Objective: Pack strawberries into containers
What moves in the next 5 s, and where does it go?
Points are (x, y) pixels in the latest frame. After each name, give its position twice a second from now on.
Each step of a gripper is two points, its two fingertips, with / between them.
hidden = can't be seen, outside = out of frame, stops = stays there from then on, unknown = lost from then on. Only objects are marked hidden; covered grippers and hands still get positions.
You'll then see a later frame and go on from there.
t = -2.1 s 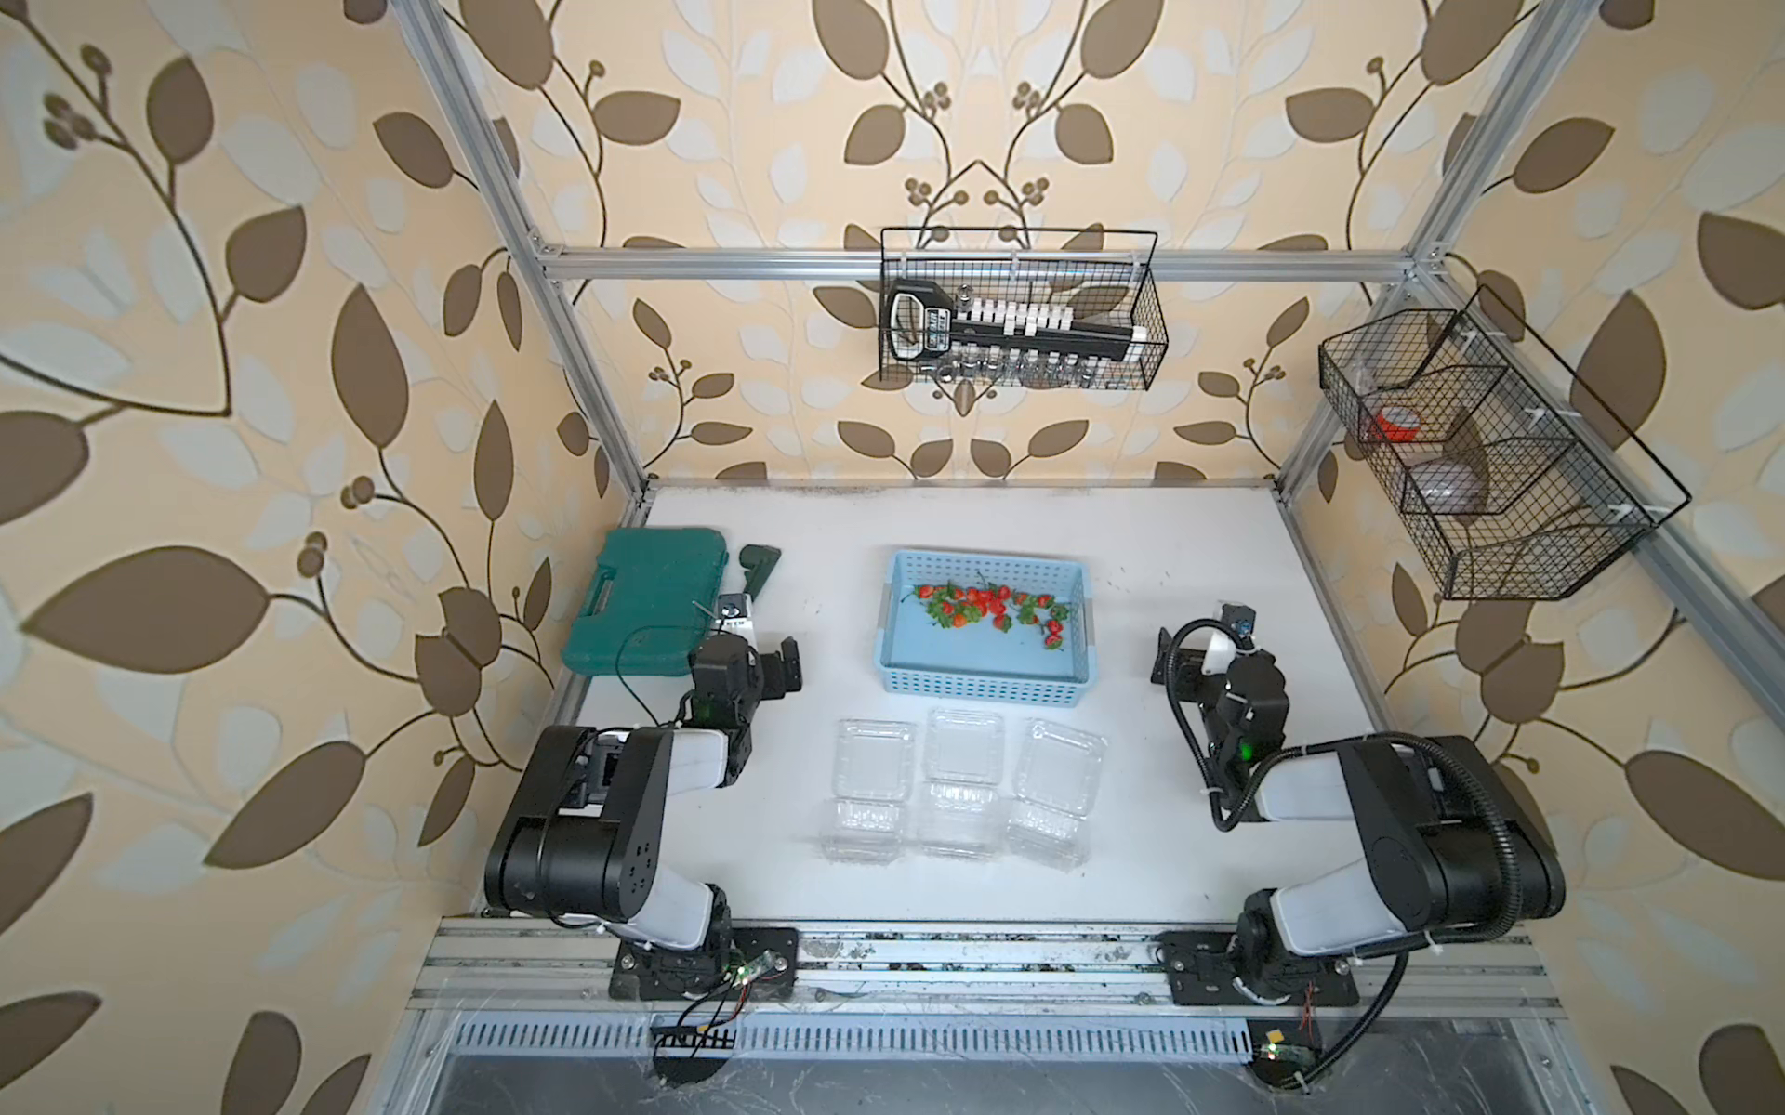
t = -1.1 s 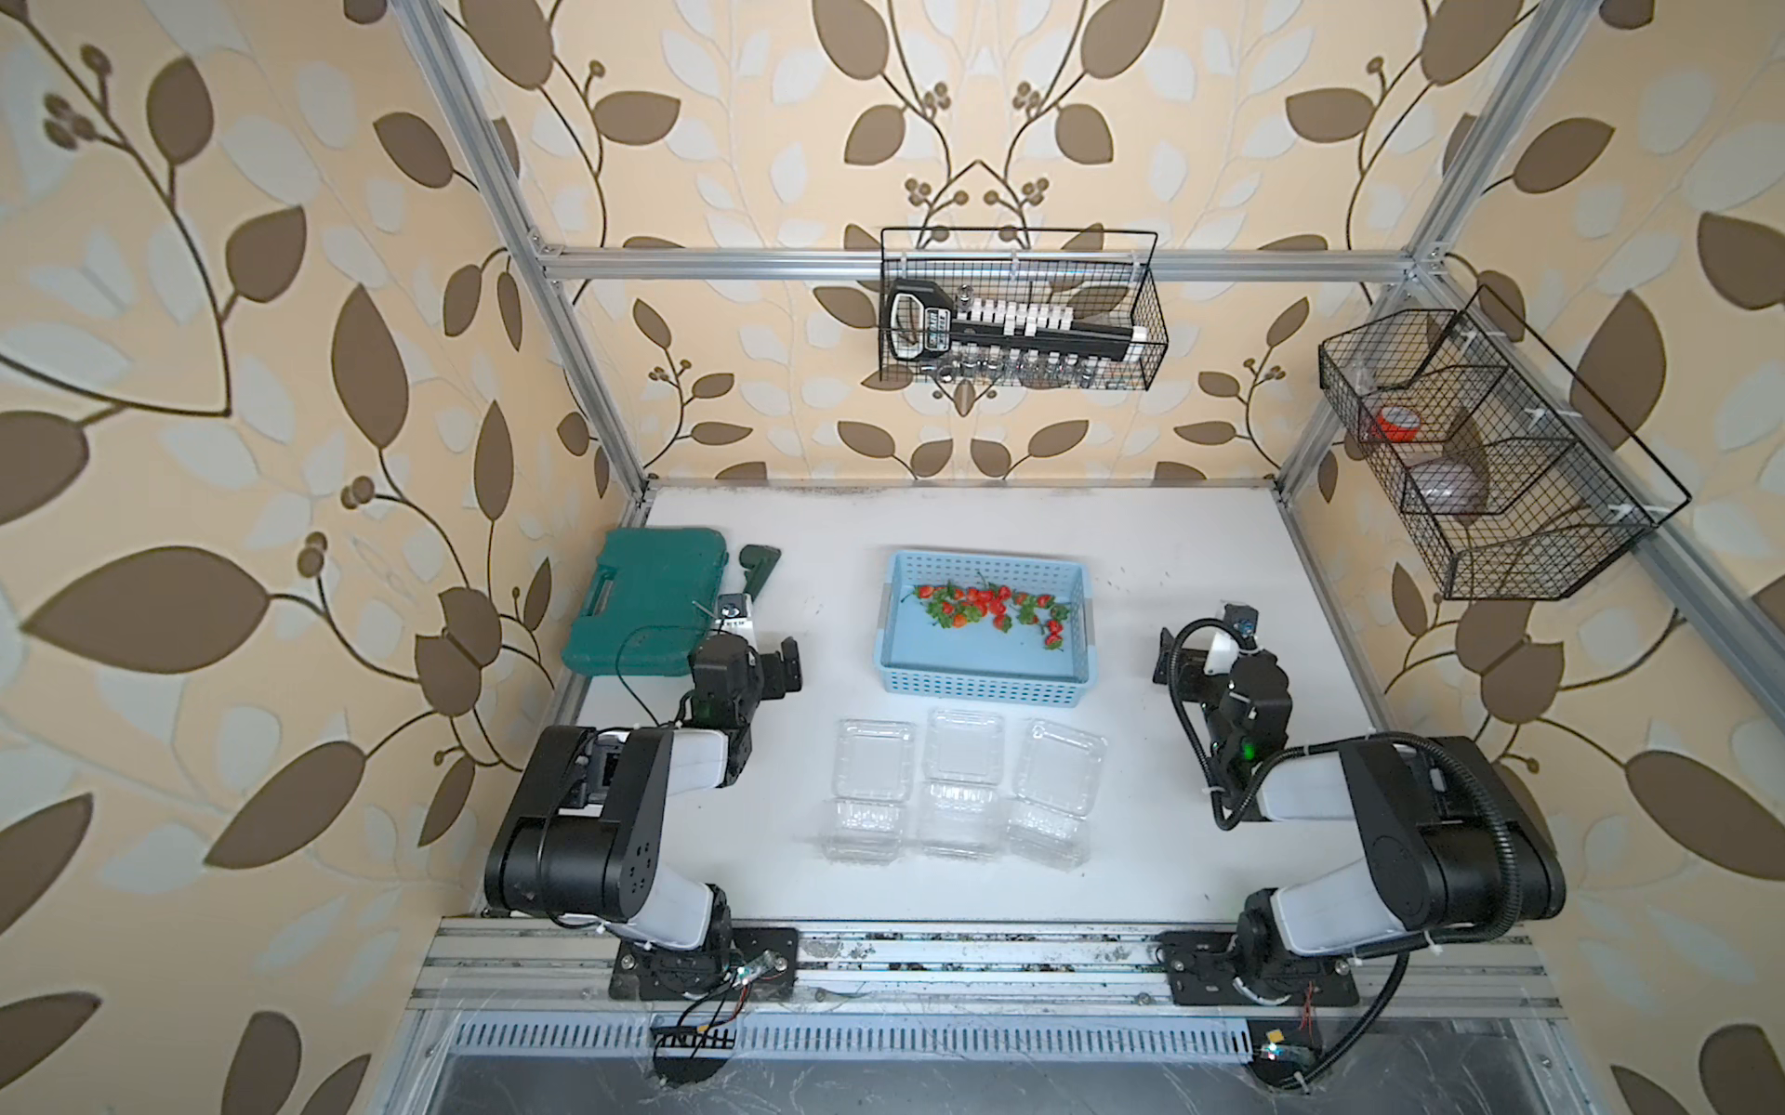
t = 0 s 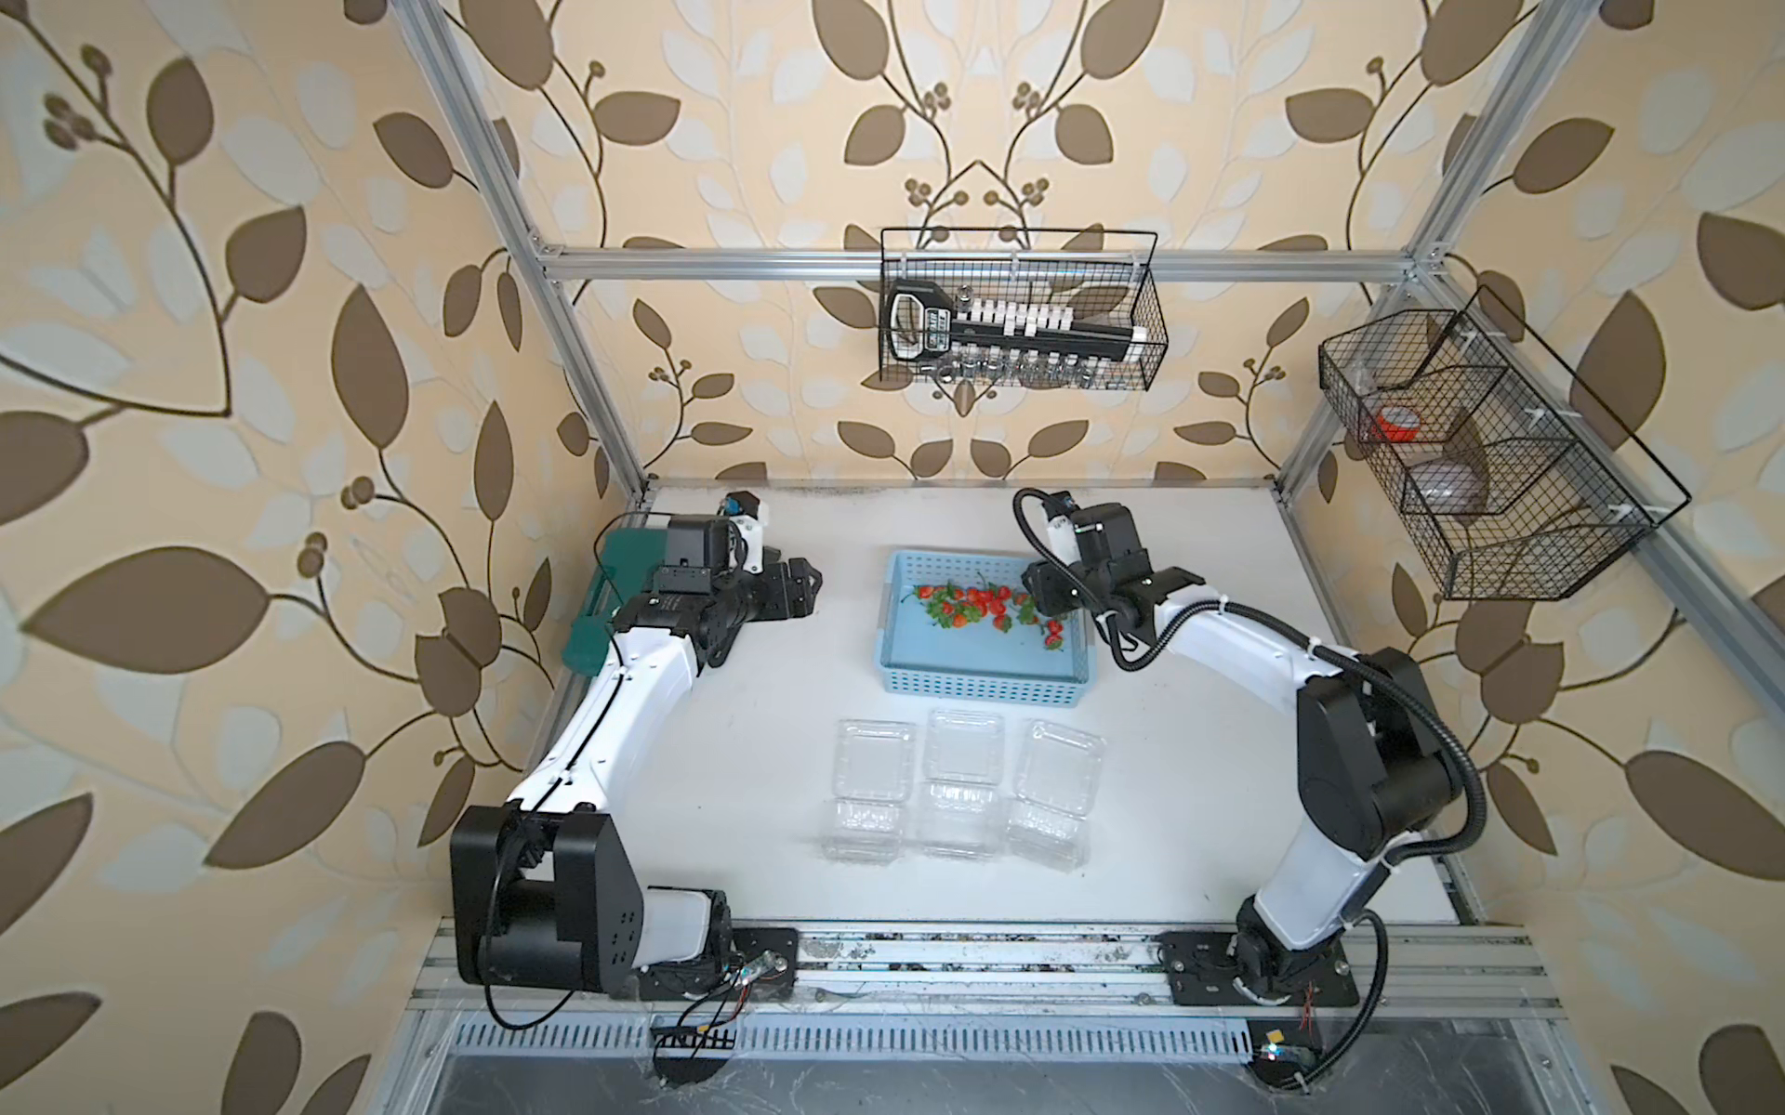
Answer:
robot's right gripper: (1023, 579)/(1051, 571) (1001, 613)/(1023, 599) (1002, 612)/(1018, 600) (1016, 591)/(1017, 591) (1021, 579)/(1022, 578) (1030, 593)/(1042, 588) (1023, 611)/(1034, 606) (1026, 597)/(1026, 597) (1045, 596)/(1045, 596) (1037, 750)/(1037, 750) (1023, 805)/(1024, 805)

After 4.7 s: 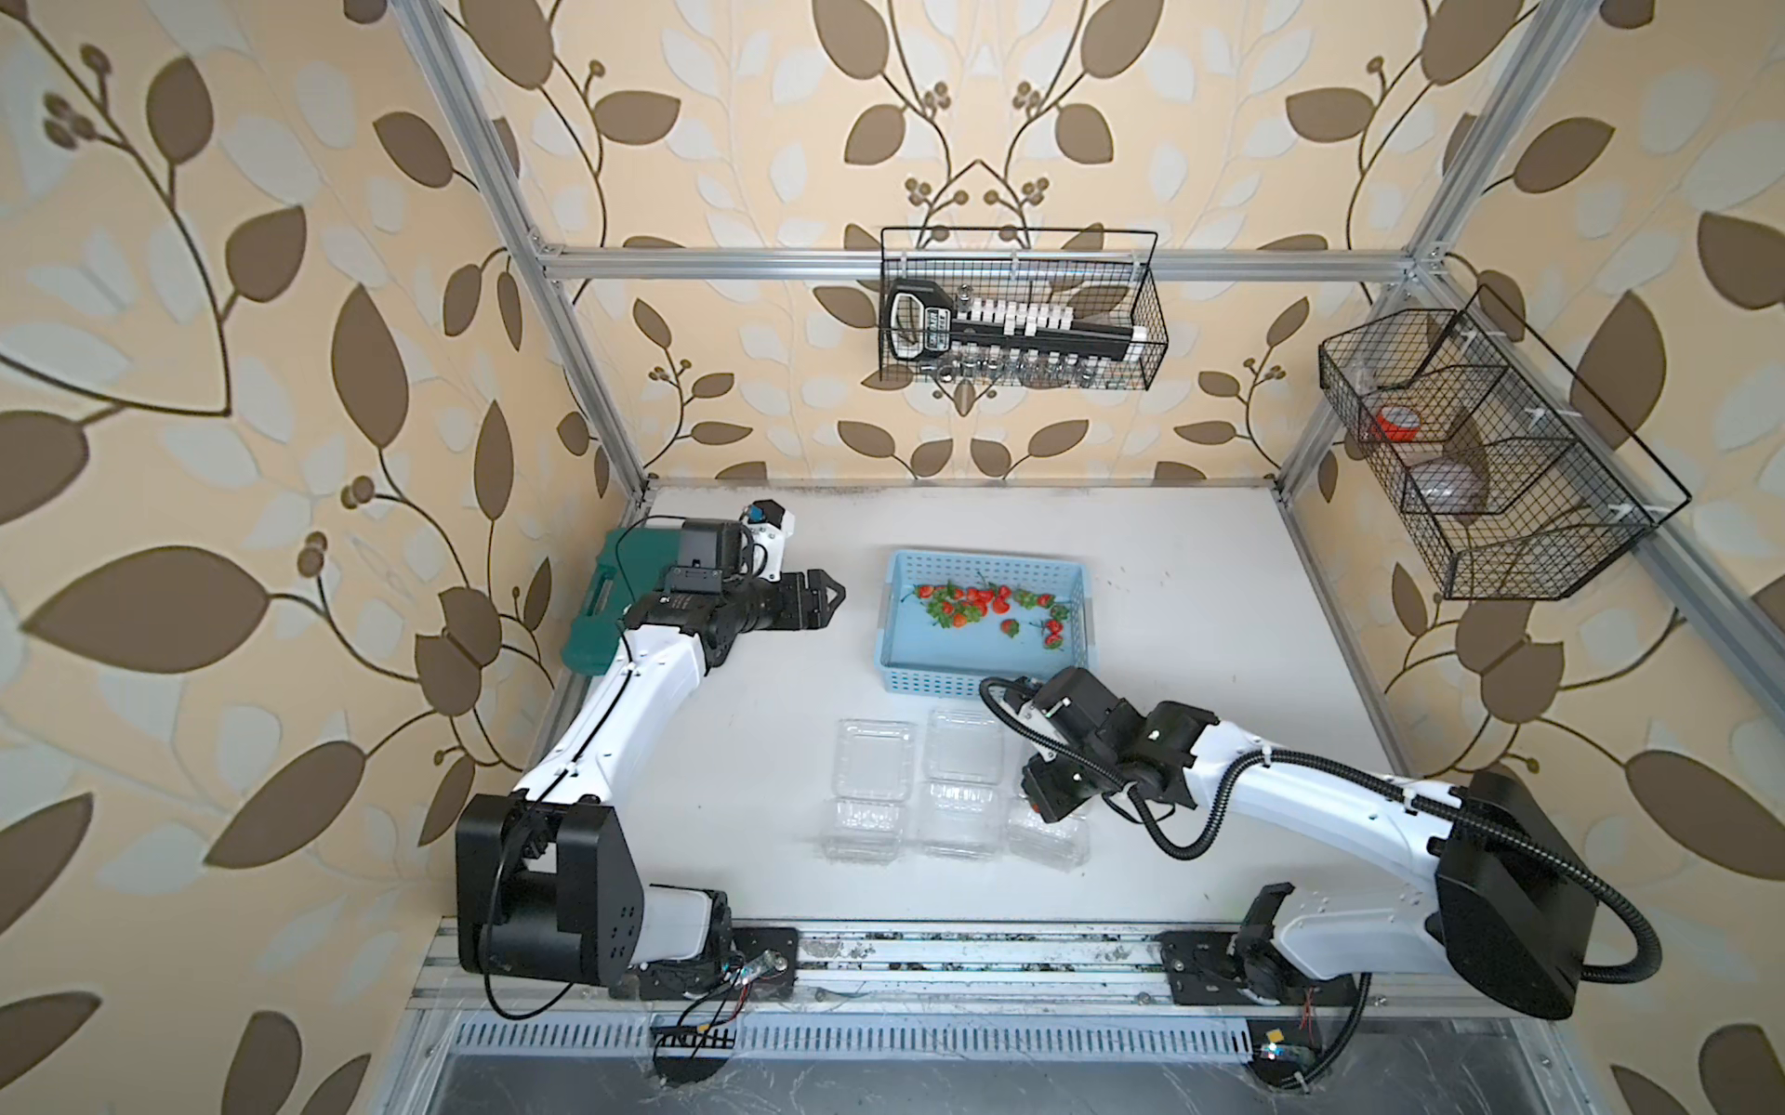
red strawberry: (1024, 597) (1024, 597) (1024, 597) hidden hidden hidden hidden hidden hidden (1041, 625) (1045, 766)
robot's right gripper: (1025, 789)/(1026, 788) (1018, 808)/(1030, 800) (1036, 655)/(1054, 650) (1016, 598)/(1033, 594) (1003, 590)/(1018, 589) (1004, 584)/(1018, 583) (1011, 586)/(1025, 585) (1015, 591)/(1020, 591) (1021, 579)/(1022, 579) (1035, 602)/(1035, 602) (1044, 777)/(1045, 777)

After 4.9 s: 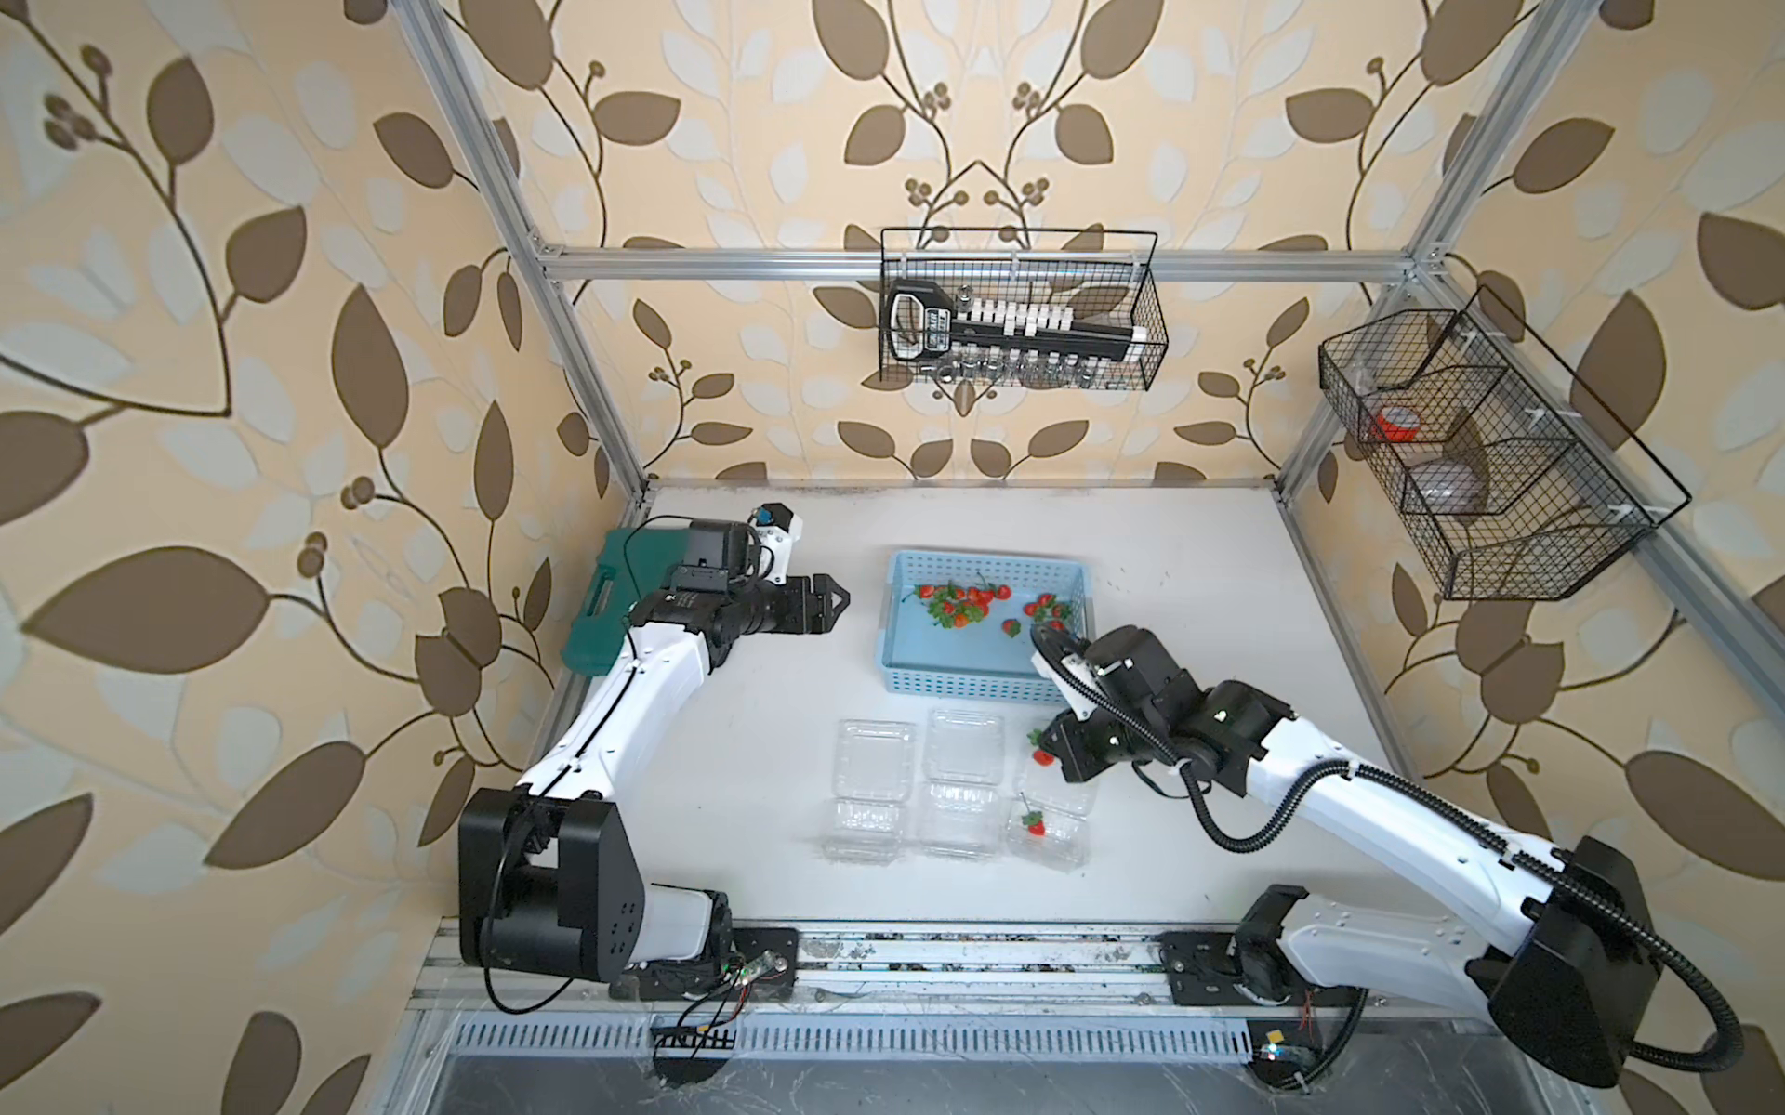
red strawberry: (1043, 750) (1054, 831) stops
robot's right gripper: (1040, 743)/(1040, 743) (1048, 824)/(1053, 821) (1036, 723)/(1059, 715) (1024, 617)/(1048, 611) (999, 601)/(1021, 593) (996, 596)/(1017, 589) (988, 586)/(1003, 582) (998, 584)/(1003, 583) (984, 576)/(1001, 571) (952, 589)/(969, 581) (954, 583)/(968, 575)

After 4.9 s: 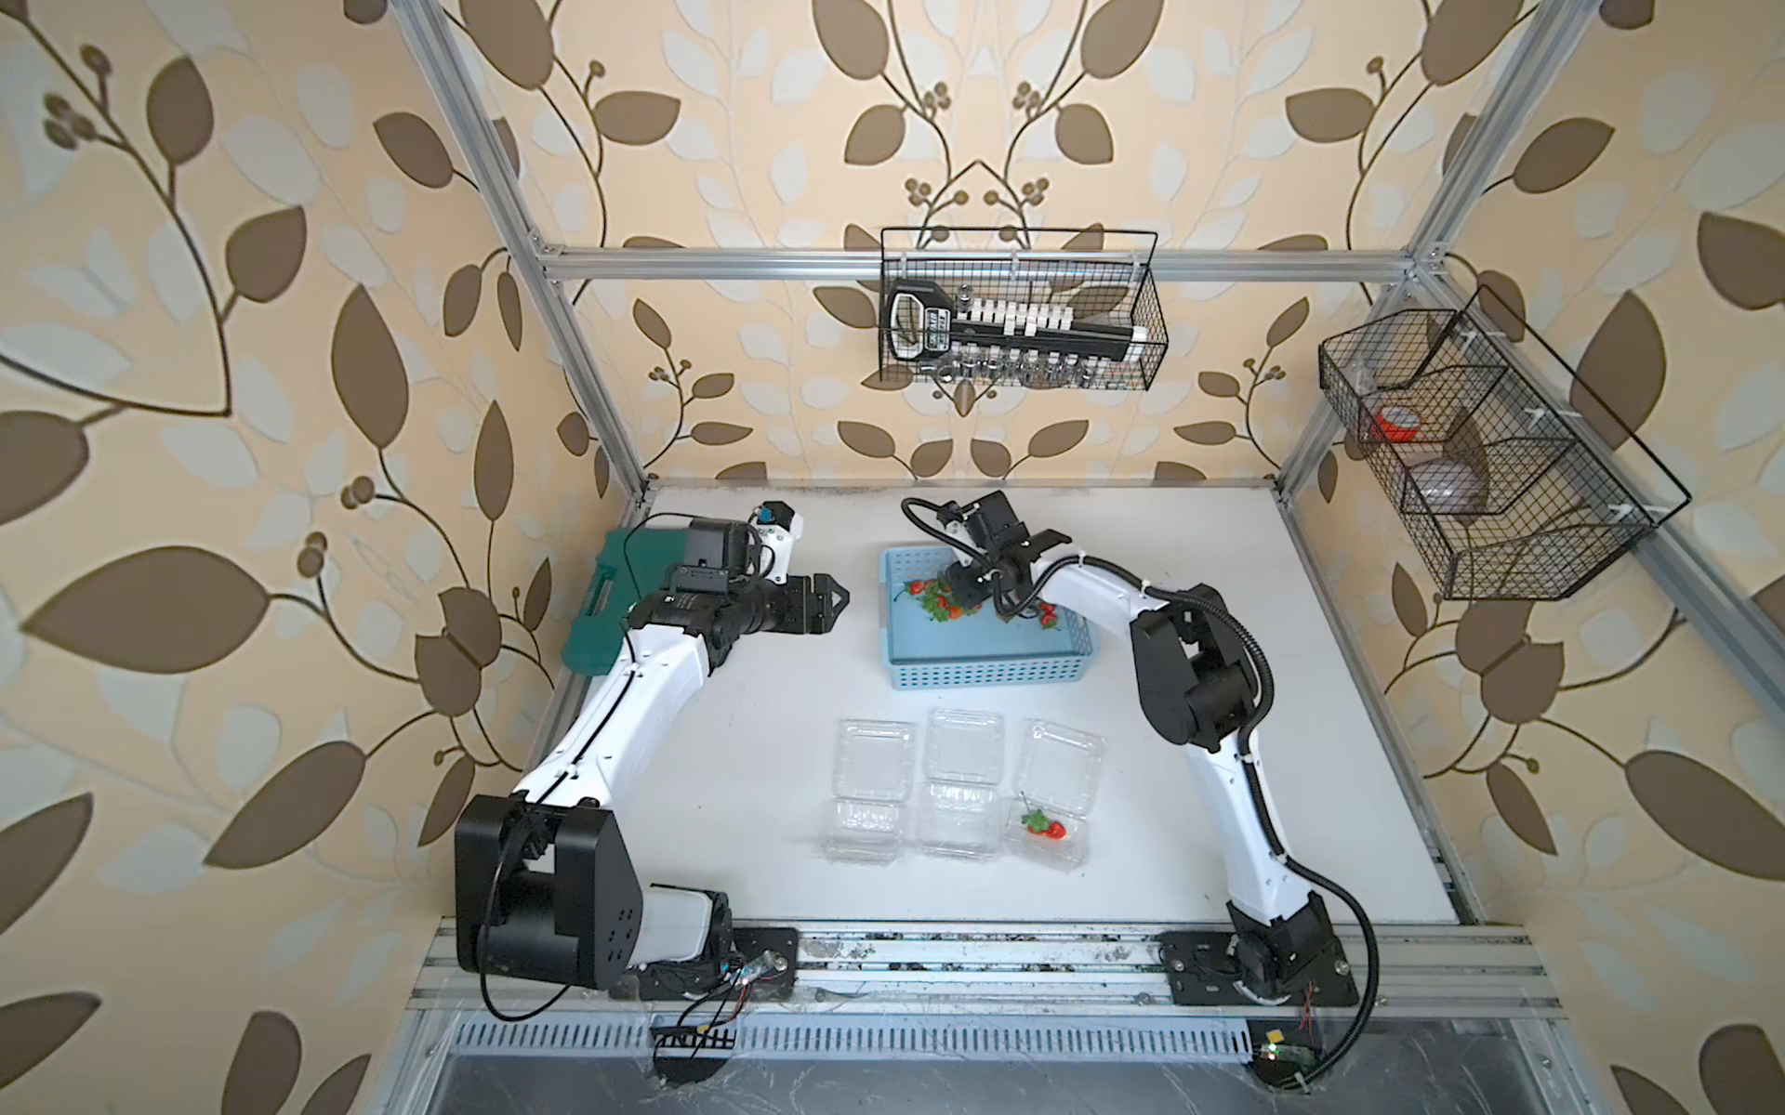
robot's right gripper: (954, 584)/(969, 575) (960, 581)/(962, 579) (981, 562)/(981, 562) (1018, 619)/(1018, 619) (1049, 783)/(1050, 783) (1060, 830)/(1070, 826) (1044, 697)/(1066, 694) (988, 588)/(1010, 581) (976, 580)/(996, 571) stops

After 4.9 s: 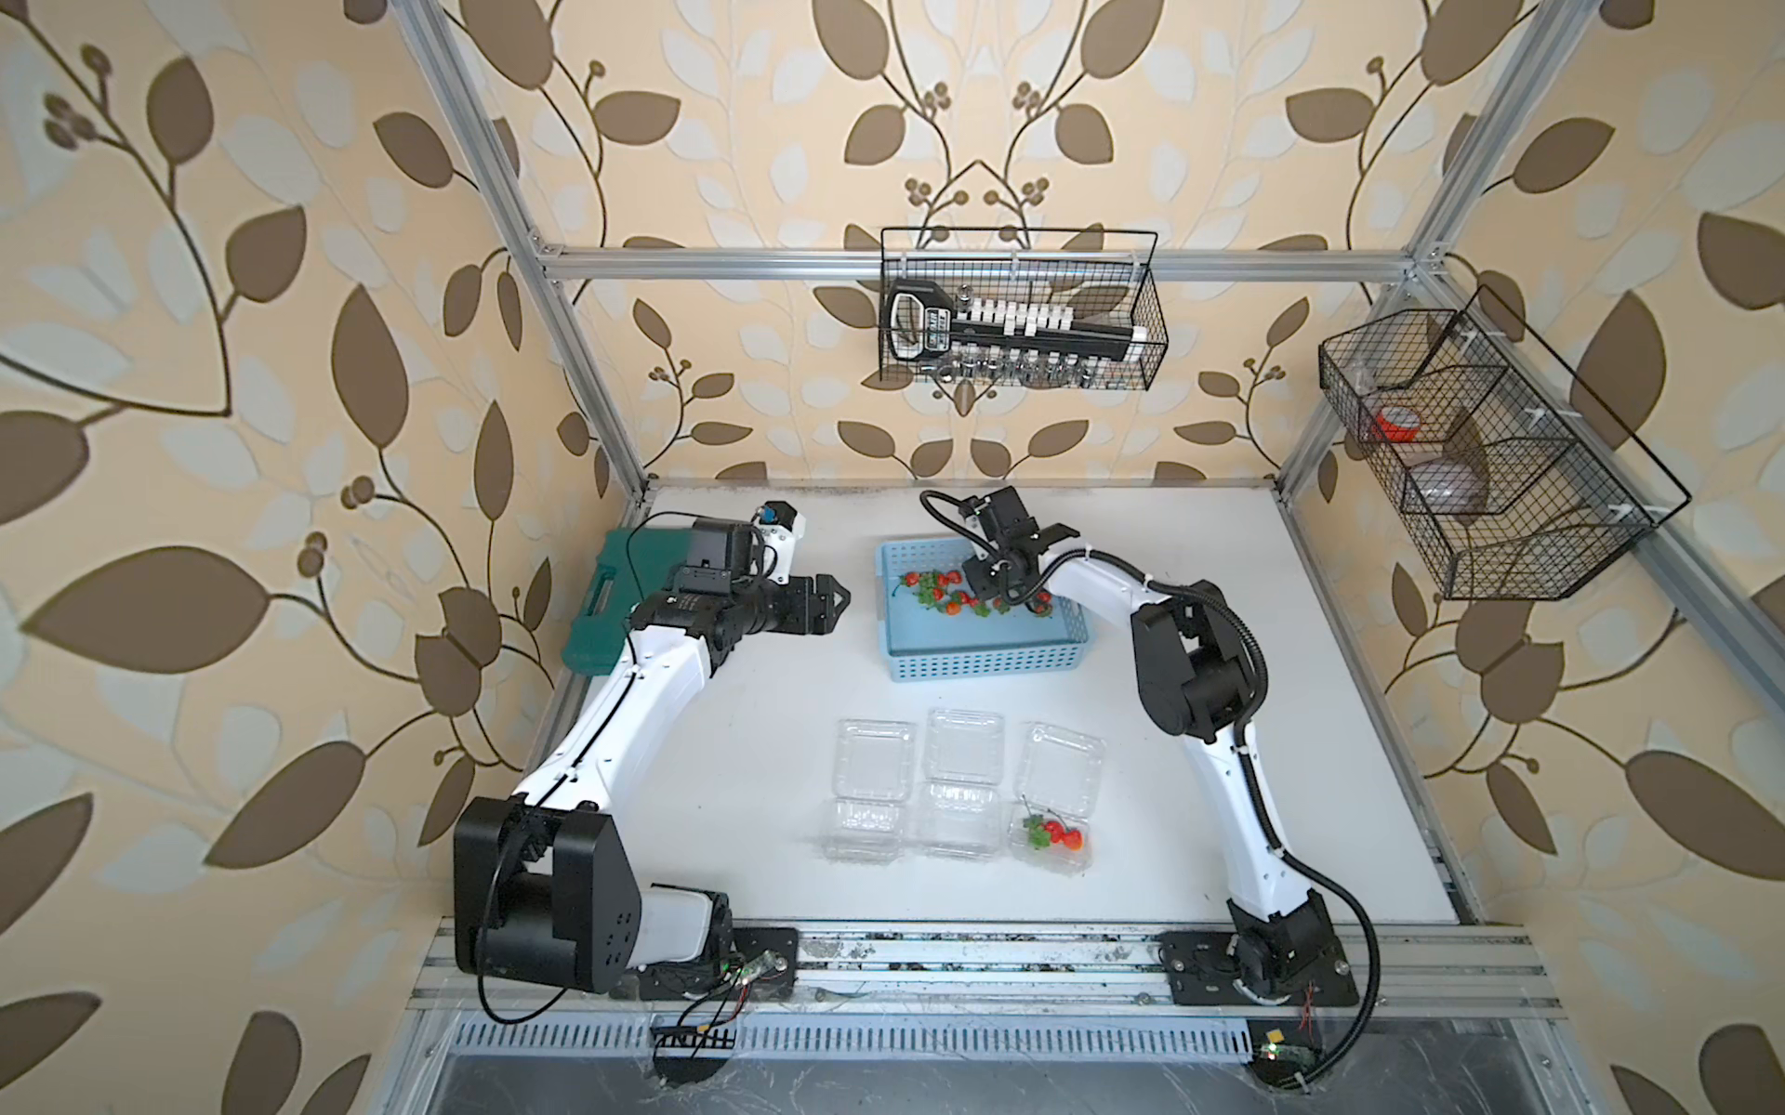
red strawberry: hidden hidden (1021, 747) (1023, 816) stops
red strawberry: (999, 605) (999, 605) (999, 605) (999, 605) (999, 605) (999, 605) hidden hidden hidden (1002, 610) (1019, 725)
robot's right gripper: (979, 576)/(989, 572) (994, 566)/(1003, 562) (1013, 712)/(1024, 706) (1020, 830)/(1030, 822) (1028, 841)/(1048, 827) (1030, 671)/(1052, 666) (987, 594)/(1009, 587) (990, 617)/(1011, 611) (1007, 603)/(1009, 603) (1014, 586)/(1014, 586) (1040, 741)/(1041, 741)

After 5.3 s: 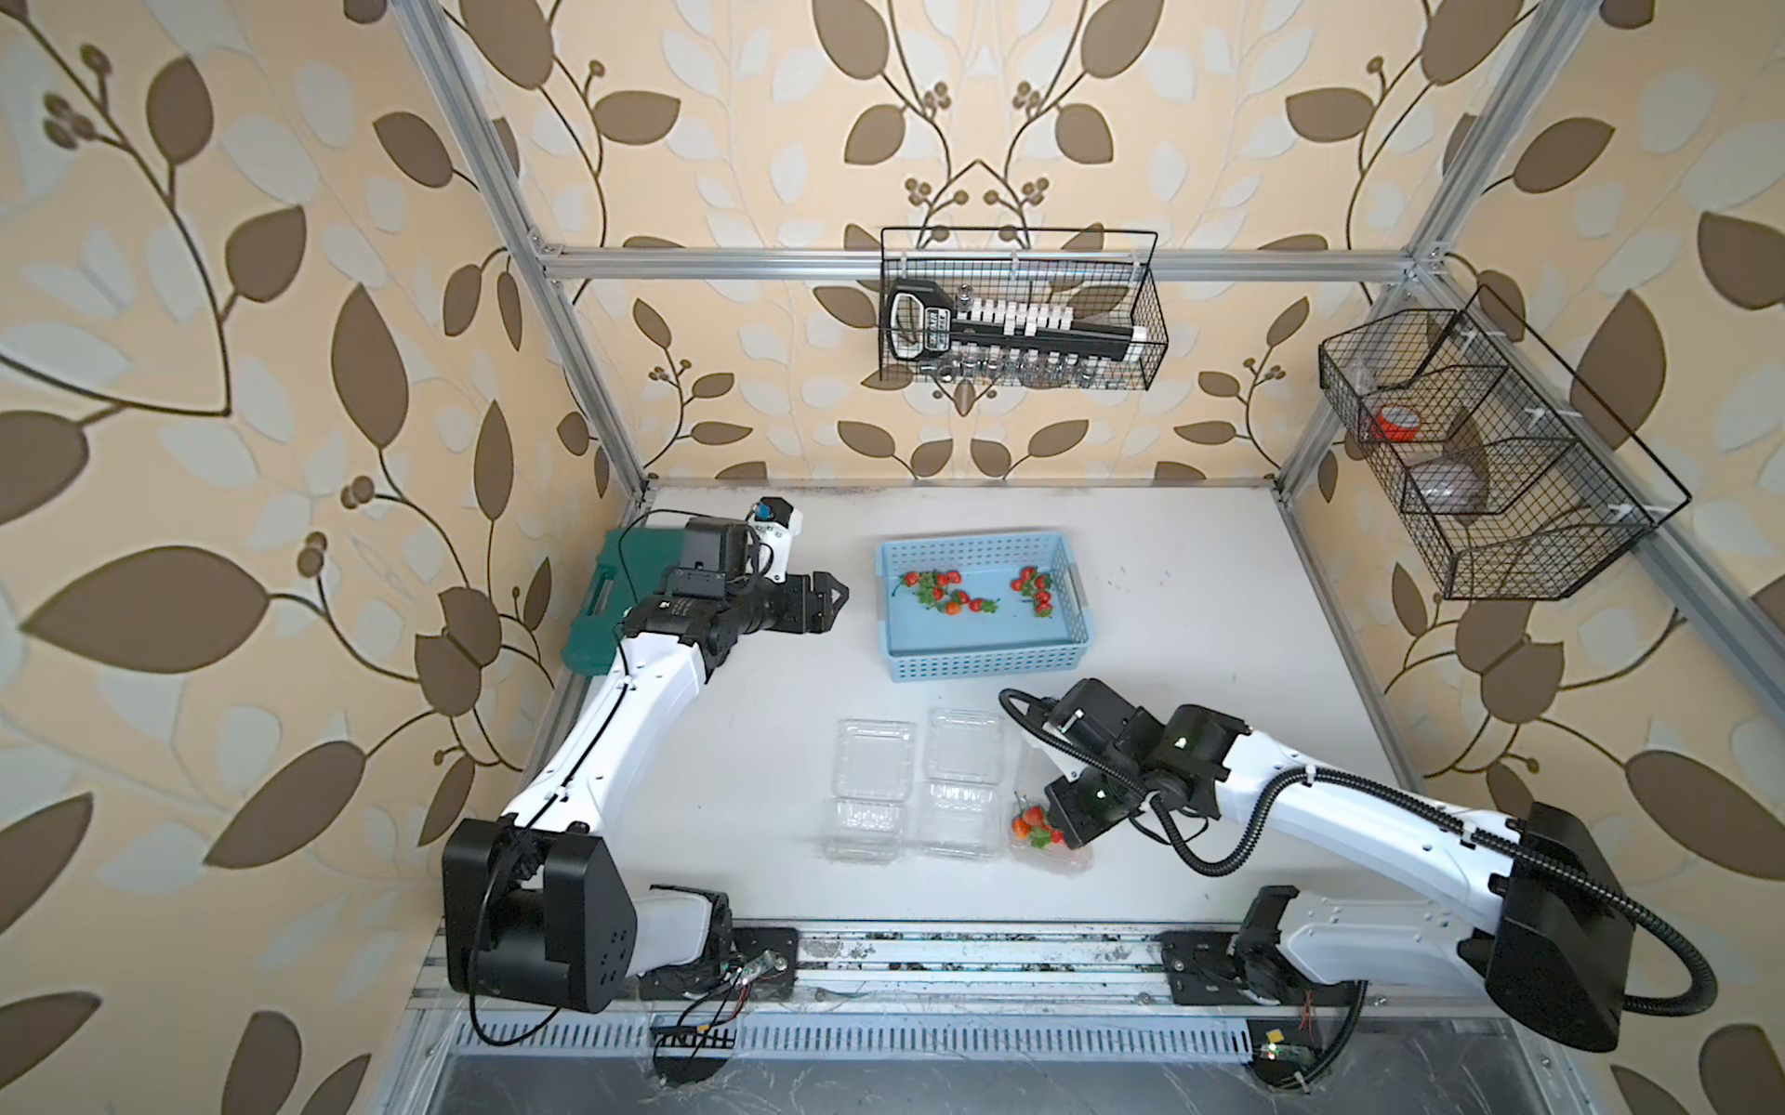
red strawberry: (1038, 817) (1051, 842) (1060, 847) (1060, 847) (1060, 847) (1060, 847) (1060, 847) hidden hidden hidden (1057, 870)
red strawberry: (979, 605) (979, 605) (979, 605) (979, 605) (979, 605) (979, 605) (992, 582) (1016, 687) (1041, 824) (1045, 840) (1041, 844)
robot's right gripper: (1051, 822)/(1052, 822) (1047, 854)/(1068, 842) (1019, 688)/(1042, 681) (1008, 596)/(1029, 596) (988, 600)/(1005, 601) (992, 602)/(992, 603) (999, 578)/(1000, 578) (1029, 705)/(1030, 705) (1044, 845)/(1045, 845) (1042, 858)/(1062, 852) (1047, 859)/(1068, 852)

